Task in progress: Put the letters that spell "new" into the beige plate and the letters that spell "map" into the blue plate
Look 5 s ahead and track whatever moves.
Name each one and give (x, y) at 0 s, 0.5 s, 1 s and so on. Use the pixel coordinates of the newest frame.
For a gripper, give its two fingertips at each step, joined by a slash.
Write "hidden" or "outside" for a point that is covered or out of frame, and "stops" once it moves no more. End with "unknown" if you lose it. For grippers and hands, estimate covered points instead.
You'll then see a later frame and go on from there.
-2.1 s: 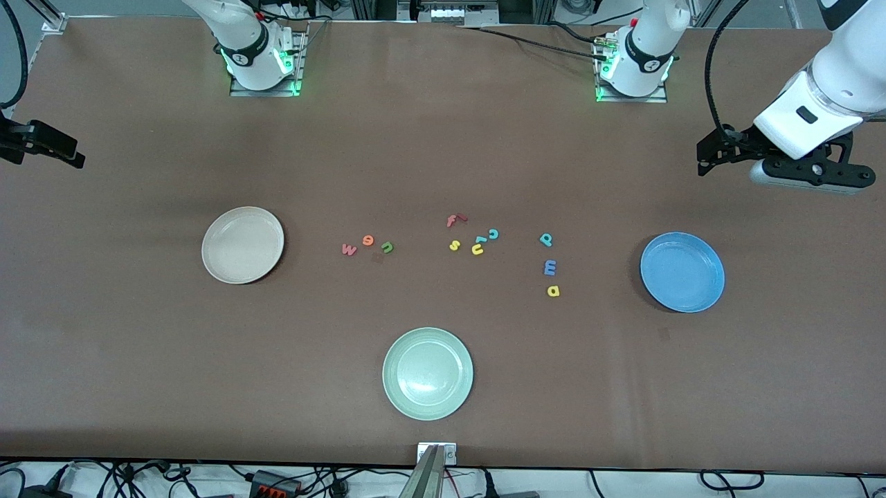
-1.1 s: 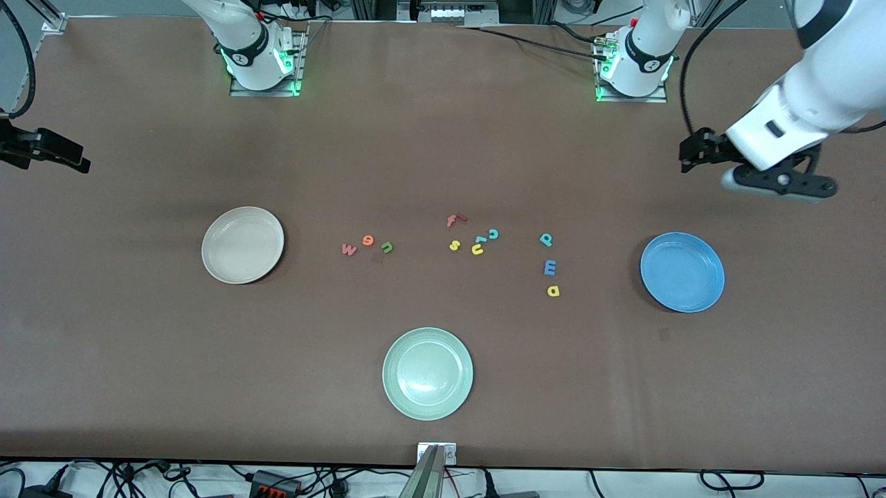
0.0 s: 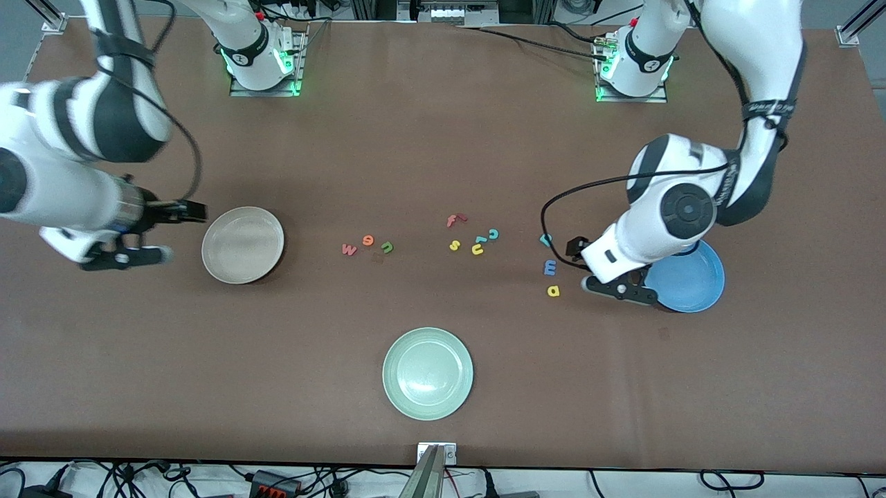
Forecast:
blue letter m: (550, 267) hidden hidden hidden hidden hidden hidden hidden (659, 270) stops
robot's left gripper: (574, 258)/(615, 267) (542, 264)/(578, 271) (535, 263)/(564, 269) (543, 267)/(554, 269) (570, 267)/(581, 269) (649, 268)/(661, 271) (654, 264)/(673, 269) (614, 251)/(653, 258) (552, 242)/(588, 235) (533, 237)/(560, 231) (537, 241)/(559, 238)
robot's right gripper: (157, 223)/(203, 219) (239, 246)/(280, 236) (268, 255)/(298, 228) (313, 263)/(333, 230) (333, 267)/(350, 236) (341, 259)/(352, 237) (342, 257)/(348, 243) (342, 255)/(346, 246) (291, 258)/(296, 249) (230, 252)/(237, 244) (234, 254)/(248, 242)

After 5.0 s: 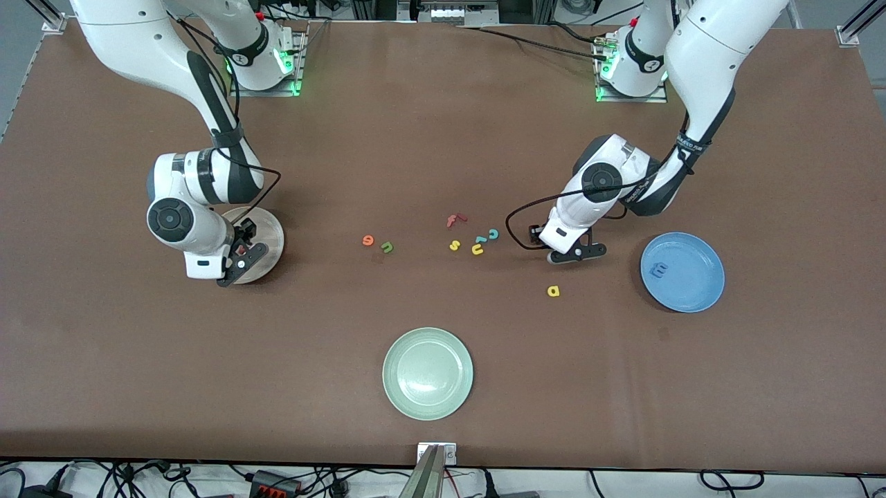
robot's left gripper: (537, 241)/(559, 237) (542, 242)/(553, 241) (573, 244)/(585, 243) (648, 256)/(661, 258) (665, 254)/(685, 258) (622, 261)/(661, 275) (556, 268)/(594, 283) (544, 285)/(581, 289) (540, 292)/(568, 292) (551, 295)/(562, 295) (598, 285)/(610, 286)
robot's right gripper: (235, 254)/(247, 243) (279, 245)/(314, 229) (320, 243)/(353, 236) (352, 243)/(378, 242) (352, 243)/(374, 244) (358, 240)/(376, 241) (359, 243)/(370, 244) (321, 239)/(332, 240) (258, 232)/(270, 233) (263, 234)/(274, 235) (256, 239)/(282, 241)

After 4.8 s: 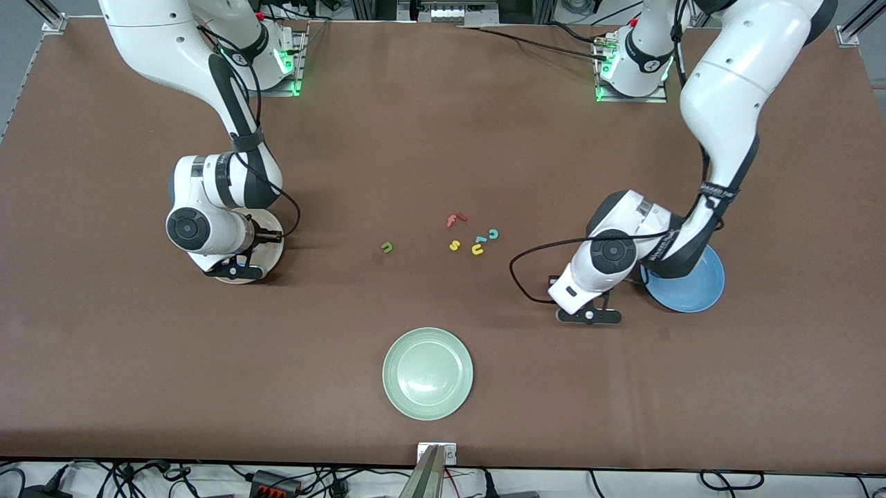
robot's left gripper: (569, 289)/(580, 290) (656, 273)/(668, 276) (684, 271)/(700, 276) (668, 270)/(708, 286) (702, 245)/(752, 260) (743, 218)/(799, 225) (727, 187)/(782, 194) (722, 178)/(777, 186) (715, 177)/(770, 186) stops
robot's right gripper: (256, 236)/(273, 238) (297, 243)/(333, 243) (352, 249)/(384, 251) (369, 250)/(399, 238) (380, 251)/(406, 237) (384, 250)/(403, 239) (385, 251)/(394, 246) (349, 254)/(359, 250) (269, 246)/(281, 245) (248, 230)/(261, 230) (229, 233)/(267, 232)

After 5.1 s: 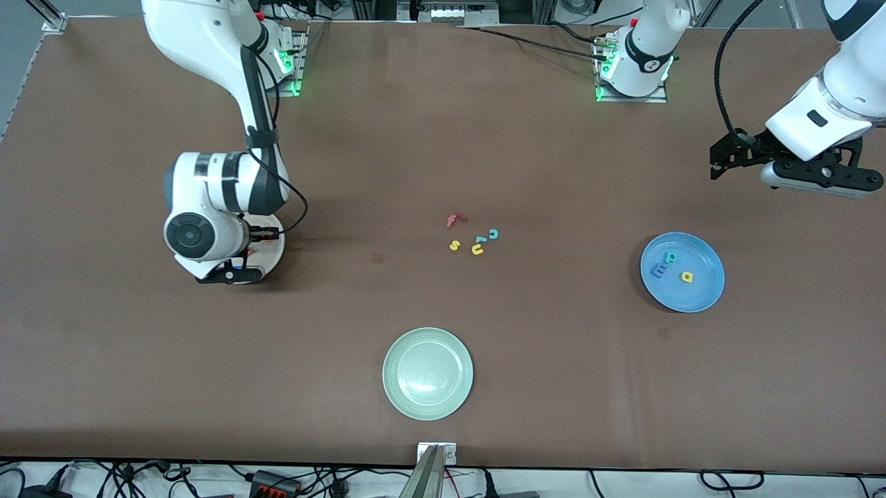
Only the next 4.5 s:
robot's right gripper: (226, 235)/(266, 234) (194, 249)/(240, 249) (188, 258)/(232, 260) (122, 244)/(172, 245) (15, 204)/(68, 209) (23, 191)/(79, 194) (37, 166)/(90, 169) (39, 155)/(93, 158) stops

